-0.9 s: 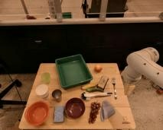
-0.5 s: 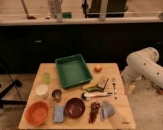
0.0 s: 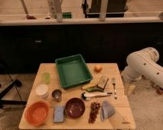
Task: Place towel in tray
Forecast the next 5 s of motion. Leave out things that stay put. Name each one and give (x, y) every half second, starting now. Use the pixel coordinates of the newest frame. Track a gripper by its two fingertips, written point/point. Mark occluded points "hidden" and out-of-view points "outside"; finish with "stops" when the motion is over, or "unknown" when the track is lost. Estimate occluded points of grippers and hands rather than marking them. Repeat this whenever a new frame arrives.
blue-gray towel: (107, 111) (107, 111) (107, 111) (107, 111) (107, 111) (107, 111) (107, 111) (107, 111) (107, 111) (106, 109) (104, 107)
robot's right gripper: (126, 94)/(121, 76) (126, 94)/(121, 76) (125, 96)/(122, 77) (125, 98)/(122, 79) (124, 101)/(121, 82) (123, 106)/(119, 86) (120, 109)/(117, 89) (117, 111)/(115, 91) (115, 113)/(113, 94) (114, 115)/(112, 96) (112, 117)/(110, 99)

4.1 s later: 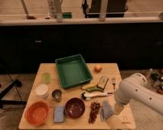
blue-gray towel: (107, 111) (105, 109) (104, 107) (102, 105) (101, 103) (99, 101) (98, 99) (96, 97) (95, 95) (93, 93) (91, 91)
robot's right gripper: (115, 113)/(113, 94) (113, 115)/(111, 96) (111, 117)/(110, 99) (111, 119)/(110, 101) (111, 119)/(110, 102) (111, 116)/(111, 107) (111, 111)/(111, 108) (110, 106)/(110, 105) (108, 101)/(108, 100) (104, 97)/(104, 95) (97, 90)/(97, 89)

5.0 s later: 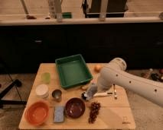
blue-gray towel: (91, 91) (90, 89) (88, 87) (86, 85) (85, 83) (83, 81) (81, 79) (80, 77) (78, 75) (77, 73) (75, 71)
robot's right gripper: (97, 90)/(97, 89) (94, 87)/(94, 86) (92, 83)/(92, 82) (90, 80)/(90, 78) (88, 77)/(88, 74) (85, 74)/(85, 72) (84, 72)/(84, 71) (83, 71)/(83, 69) (82, 70)/(82, 69) (81, 70)/(81, 69) (80, 70)/(80, 69)

